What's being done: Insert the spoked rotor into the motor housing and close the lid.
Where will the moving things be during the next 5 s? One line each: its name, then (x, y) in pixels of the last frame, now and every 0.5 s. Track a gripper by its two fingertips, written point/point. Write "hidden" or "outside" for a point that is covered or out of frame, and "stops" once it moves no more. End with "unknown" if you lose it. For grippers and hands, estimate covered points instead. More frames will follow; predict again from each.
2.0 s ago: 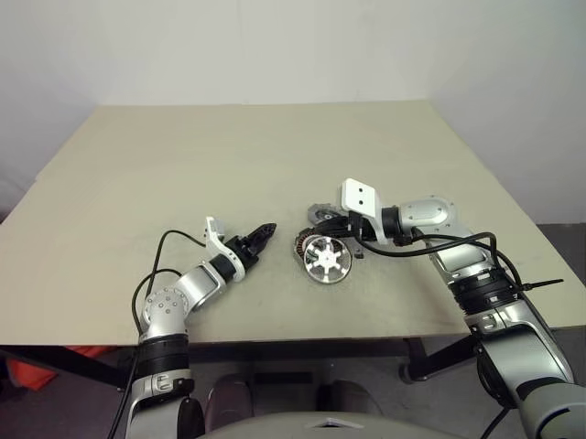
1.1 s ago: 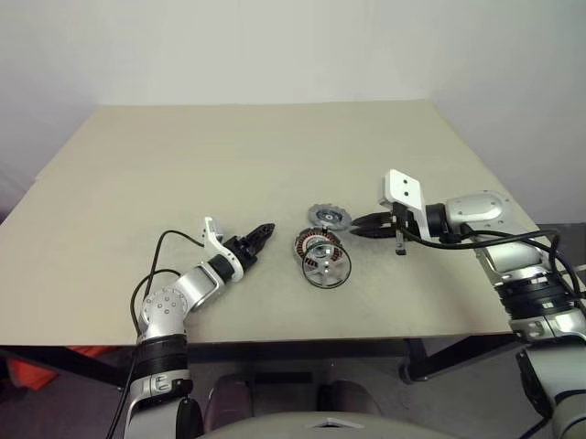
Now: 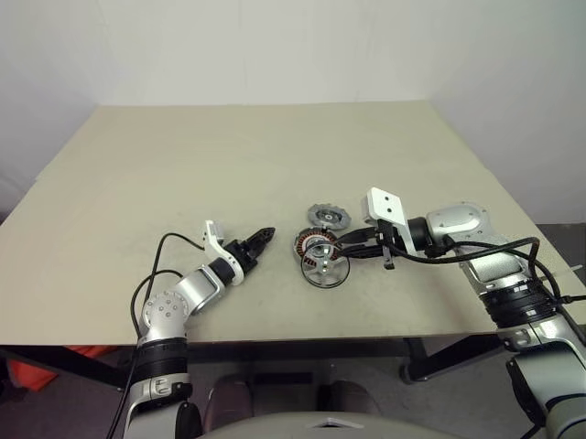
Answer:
spoked rotor: (325, 264) (335, 269) (340, 261) (332, 245) (323, 241) (323, 241) (320, 243) (315, 245) stops
left gripper: (275, 228)/(273, 231) (275, 229)/(273, 233) (275, 230)/(273, 233) (274, 229)/(272, 232) (272, 229)/(270, 232) (271, 228)/(269, 232) (270, 228)/(268, 232) (269, 229)/(267, 232) (259, 227)/(257, 231) (252, 227)/(251, 231) (251, 226)/(249, 230)
right gripper: (335, 241)/(337, 253) (336, 243)/(338, 250) (335, 234)/(335, 238) (324, 220)/(325, 224) (311, 220)/(314, 223) (310, 220)/(313, 223) (308, 217)/(311, 222) (304, 210)/(308, 222) (309, 229)/(310, 236) (308, 225)/(308, 237) (325, 206)/(329, 219)

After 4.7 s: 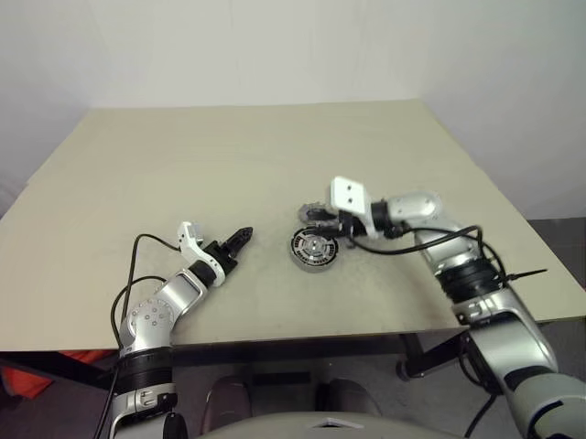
spoked rotor: (314, 246) (312, 246) (310, 246) (310, 246) (308, 238) (305, 230) (301, 232) (296, 233) (299, 236) (302, 237) (303, 238)
round motor housing: (314, 251) (312, 250) (310, 250) (310, 250) (308, 242) (305, 234) (301, 236) (296, 237) (299, 239) (302, 240) (303, 241)
round gray lid: (320, 215) (317, 214) (315, 214) (315, 214) (329, 218) (343, 222) (341, 228) (338, 234) (344, 238) (347, 239) (348, 240)
right gripper: (307, 213)/(306, 231) (338, 201)/(344, 211) (326, 216)/(338, 229) (321, 225)/(333, 238) (322, 225)/(332, 238) (322, 225)/(331, 238) (311, 218)/(317, 231) (296, 209)/(299, 224) (308, 206)/(306, 216) (334, 237)/(335, 243) (354, 262)/(357, 264)

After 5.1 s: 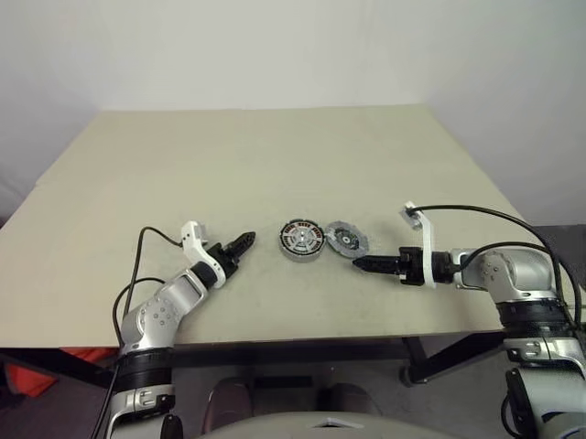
round gray lid: (347, 240) (340, 230) (342, 224) (334, 218) (307, 244) (302, 250) (301, 249) (300, 247) (299, 243) (295, 237) (294, 236)
left gripper: (255, 232)/(254, 236) (254, 234)/(252, 238) (256, 235)/(255, 239) (256, 235)/(255, 239) (256, 235)/(255, 239) (260, 235)/(253, 236) (263, 233)/(247, 230) (261, 234)/(246, 230) (260, 234)/(244, 231) stops
right gripper: (353, 262)/(355, 263) (337, 242)/(340, 244) (321, 226)/(323, 229) (307, 215)/(310, 218) (291, 218)/(294, 222) (298, 217)/(290, 245) (291, 227)/(285, 259) (293, 226)/(287, 258) (292, 225)/(286, 253) (291, 218)/(283, 244) (289, 217)/(280, 243)

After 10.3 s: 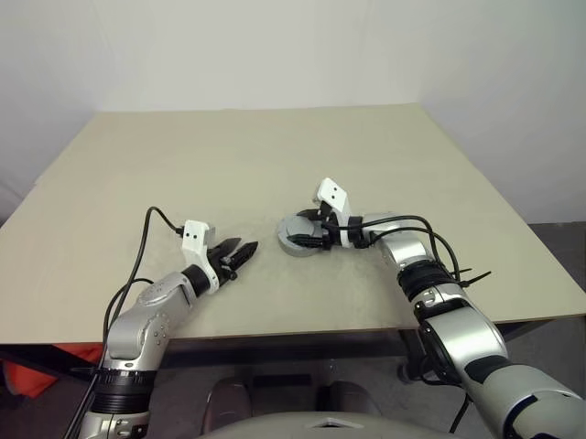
round motor housing: (300, 237) (301, 237) (301, 238) (301, 237) (300, 237) (301, 239) (303, 244) (304, 244) (305, 243) (297, 240) (288, 236)
round gray lid: (300, 230) (301, 231) (301, 232) (301, 232) (300, 231) (301, 233) (304, 237) (305, 237) (306, 236) (297, 233) (288, 229)
left gripper: (258, 242)/(242, 239) (259, 239)/(242, 236) (259, 234)/(243, 233) (272, 223)/(261, 226) (284, 222)/(277, 226) (288, 224)/(281, 229) (293, 223)/(286, 229) (293, 224)/(286, 230) (292, 226)/(285, 231) (282, 225)/(276, 230) (273, 222)/(269, 228)
right gripper: (296, 214)/(287, 238) (297, 214)/(287, 238) (297, 215)/(287, 239) (297, 214)/(287, 238) (296, 214)/(286, 238) (296, 214)/(288, 240) (306, 210)/(297, 236) (315, 224)/(307, 238) (320, 248)/(314, 248) (300, 249)/(292, 243) (291, 243)/(283, 234)

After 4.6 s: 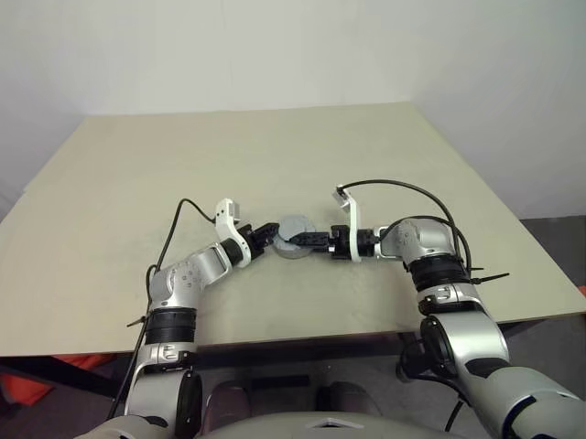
round motor housing: (295, 239) (286, 235) (283, 232) (277, 230) (274, 227) (271, 223) (260, 210) (248, 198) (241, 192) stops
round gray lid: (295, 232) (286, 229) (283, 226) (277, 223) (273, 221) (270, 217) (258, 205) (247, 192) (239, 186) stops
left gripper: (279, 224)/(274, 230) (271, 221)/(267, 228) (268, 219)/(264, 227) (249, 217)/(245, 226) (238, 215)/(234, 224) (232, 211)/(230, 221) (223, 199)/(226, 214) (215, 186)/(223, 207) (212, 175)/(223, 203) (225, 171)/(233, 200) (230, 174)/(236, 197)
right gripper: (294, 247)/(286, 241) (290, 241)/(283, 232) (288, 237)/(282, 226) (284, 232)/(278, 220) (281, 228)/(276, 214) (277, 224)/(273, 209) (267, 213)/(263, 196) (257, 201)/(252, 183) (250, 197)/(245, 177) stops

